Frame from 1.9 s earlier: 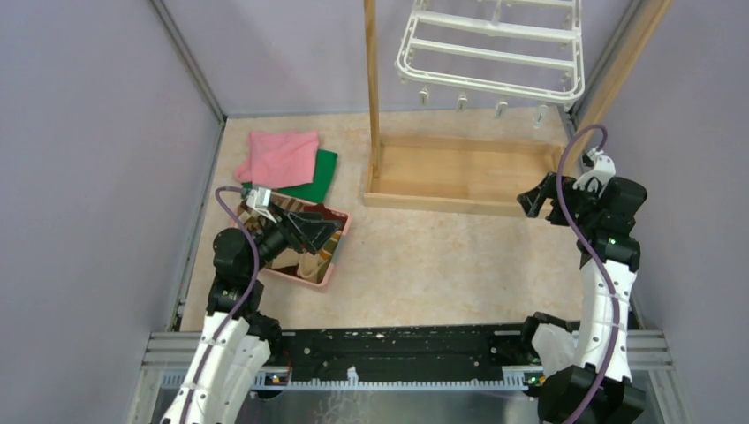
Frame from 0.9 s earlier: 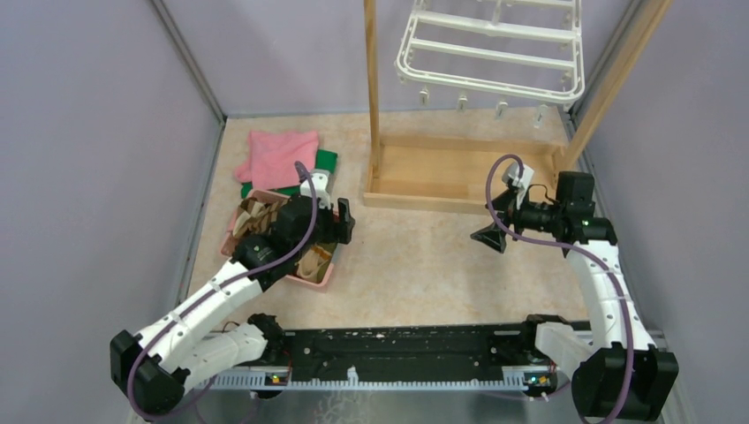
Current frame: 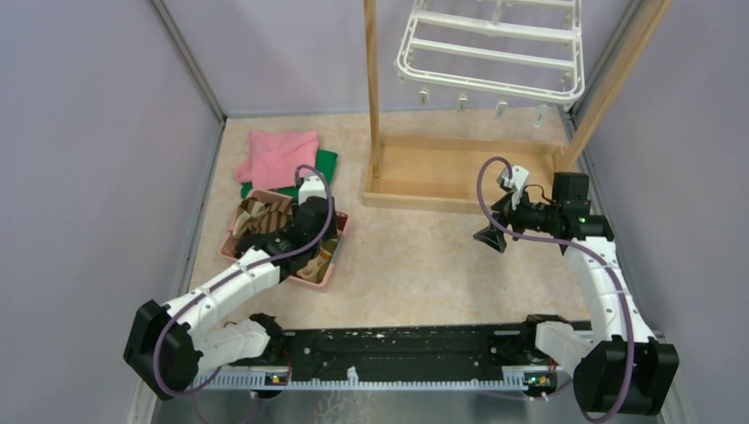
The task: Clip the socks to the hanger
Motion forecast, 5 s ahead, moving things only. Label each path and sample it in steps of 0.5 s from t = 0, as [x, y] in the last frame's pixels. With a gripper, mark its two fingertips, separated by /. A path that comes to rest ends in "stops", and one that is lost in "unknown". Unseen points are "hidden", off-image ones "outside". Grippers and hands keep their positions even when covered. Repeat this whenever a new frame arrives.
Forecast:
tan striped sock with maroon cuff: [318, 244] [318, 244] [319, 244] [323, 241] [348, 231] [411, 230] [430, 236] [446, 244] [458, 249] [456, 247] [452, 246]
robot's left gripper: [312, 220]/[330, 220] [313, 231]/[328, 230] [312, 232]/[326, 232] [319, 228]/[319, 228] [363, 207]/[363, 207] [419, 215]/[419, 215] [431, 216]/[431, 216] [412, 221]/[425, 242] [317, 217]/[350, 228] [270, 220]/[306, 220] [272, 205]/[306, 207]
robot's right gripper: [474, 235]/[490, 208] [474, 238]/[490, 212] [474, 239]/[490, 214] [473, 241]/[488, 215] [465, 256]/[467, 224] [461, 244]/[458, 210] [456, 215]/[456, 213] [458, 230]/[458, 229] [464, 231]/[463, 230] stops

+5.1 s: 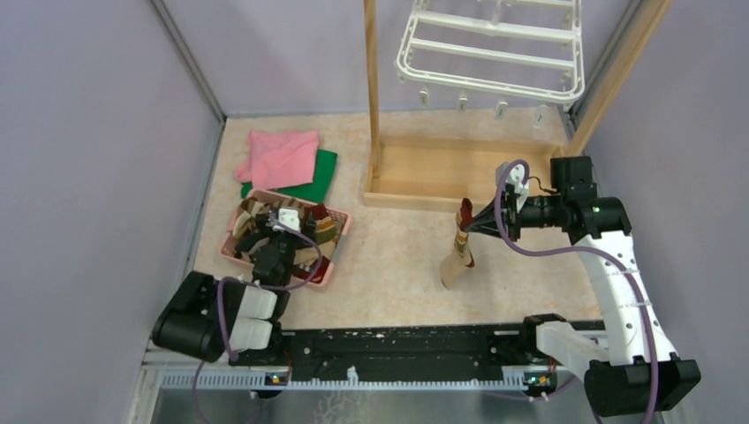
tan striped sock with maroon cuff: [458, 247] [451, 245] [455, 246] [459, 240] [478, 226] [489, 227] stops
robot's right gripper: [464, 226]/[464, 225] [464, 227]/[464, 226] [464, 226]/[464, 225] [469, 223]/[469, 222] [500, 201]/[500, 200] [505, 201]/[506, 200] [505, 202]/[505, 201] [505, 202]/[505, 201] [502, 203]/[502, 202] stops

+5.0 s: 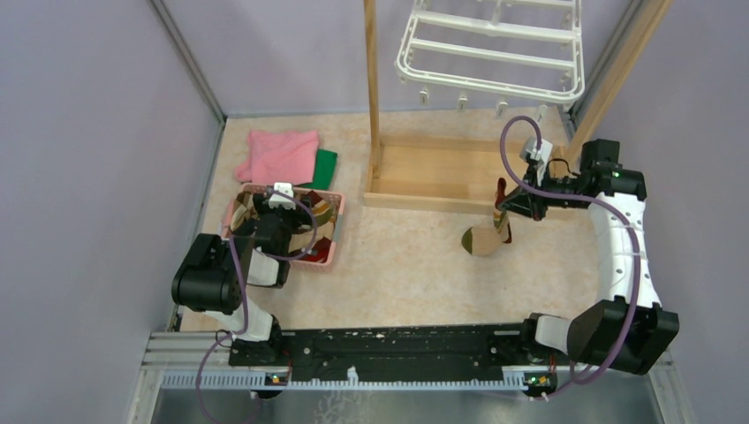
robot's right gripper: [498, 204]/[498, 204] [496, 207]/[496, 206] [489, 211]/[489, 210] [488, 212]/[488, 212] [488, 212]/[488, 211] [488, 212]/[488, 212] [485, 215]/[485, 214] stops

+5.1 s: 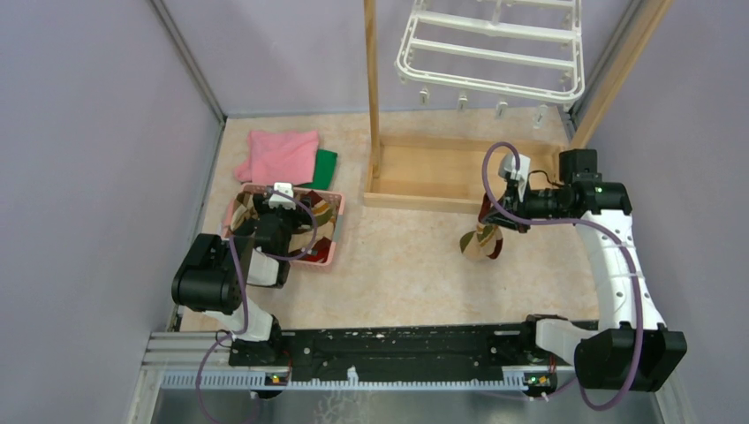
tan striped sock with maroon cuff: [482, 234] [481, 235] [476, 233] [465, 224] [478, 225] [470, 234] [470, 248] [454, 278] [457, 265] [464, 249] [461, 258]
robot's left gripper: [274, 196]/[305, 198] [274, 196]/[305, 198] [274, 196]/[305, 198] [274, 196]/[305, 198] [271, 180]/[303, 180] [293, 181]/[322, 182] [401, 225]/[406, 260] [439, 234]/[433, 270] [425, 204]/[430, 241] [432, 206]/[440, 240] [456, 210]/[454, 246]
robot's right gripper: [481, 218]/[481, 217] [481, 220]/[481, 219] [480, 217]/[480, 216] [483, 203]/[483, 202] [484, 202]/[484, 201] [488, 212]/[489, 211] [474, 238]/[474, 237] [460, 256]/[460, 255] [475, 231]/[475, 230] [478, 230]/[478, 229] [476, 240]/[476, 239]

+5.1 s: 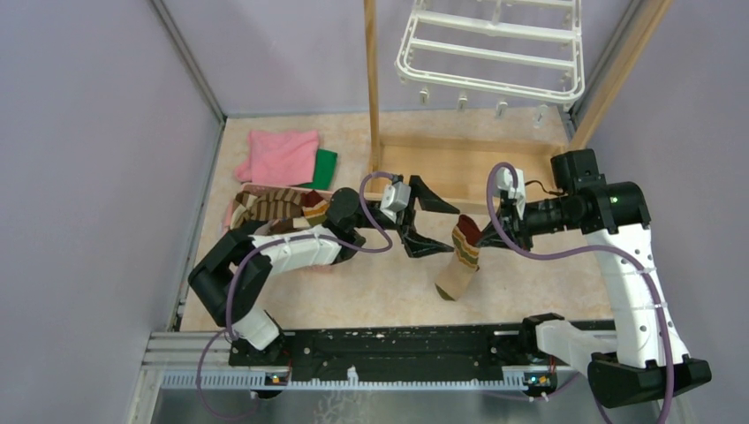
tan striped sock with maroon cuff: [460, 260] [460, 263] [460, 266] [460, 264] [460, 259] [467, 258] [473, 241] [473, 228] stops
robot's left gripper: [459, 212]/[455, 247] [468, 223]/[463, 243] [469, 238]/[469, 238] [466, 234]/[466, 234] [466, 232]/[466, 232] [443, 211]/[443, 212] [426, 166]/[433, 195] [447, 132]/[457, 168] [404, 118]/[415, 150] [412, 99]/[418, 128] [418, 85]/[423, 113]
robot's right gripper: [475, 241]/[475, 240] [474, 244]/[473, 243] [473, 246]/[472, 244] [472, 257]/[470, 240] [469, 245]/[469, 234] [474, 238]/[474, 237] [487, 208]/[488, 208] [489, 199]/[489, 198] stops

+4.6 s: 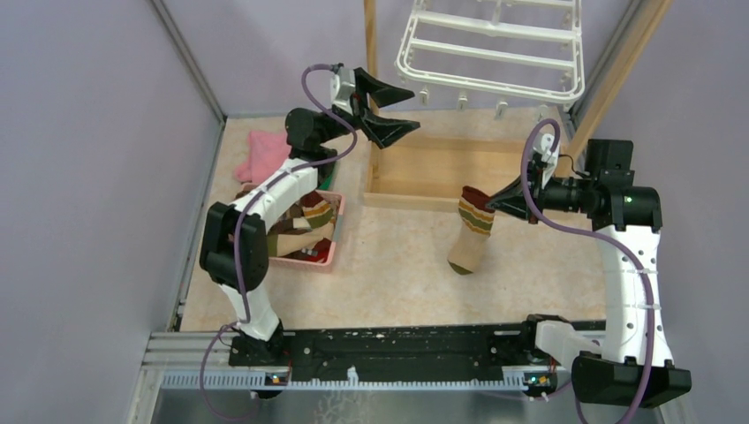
tan striped sock with maroon cuff: [470, 230] [470, 230] [470, 231] [470, 231] [470, 231] [471, 231] [447, 216] [438, 177] [430, 164] [429, 158] [430, 155]
robot's left gripper: [413, 94]/[419, 122] [420, 83]/[425, 111] [427, 75]/[431, 101] [429, 74]/[433, 99] [430, 74]/[433, 95] [434, 85]/[434, 87] [435, 87]/[435, 89] stops
robot's right gripper: [486, 201]/[486, 201] [486, 202]/[486, 201] [486, 202]/[486, 201] [486, 202]/[486, 201] [486, 202]/[486, 201] [486, 202]/[486, 201] [458, 185]/[458, 184] [440, 141]/[440, 140] [436, 124]/[436, 124] [436, 115]/[436, 114] [436, 115]/[436, 114]

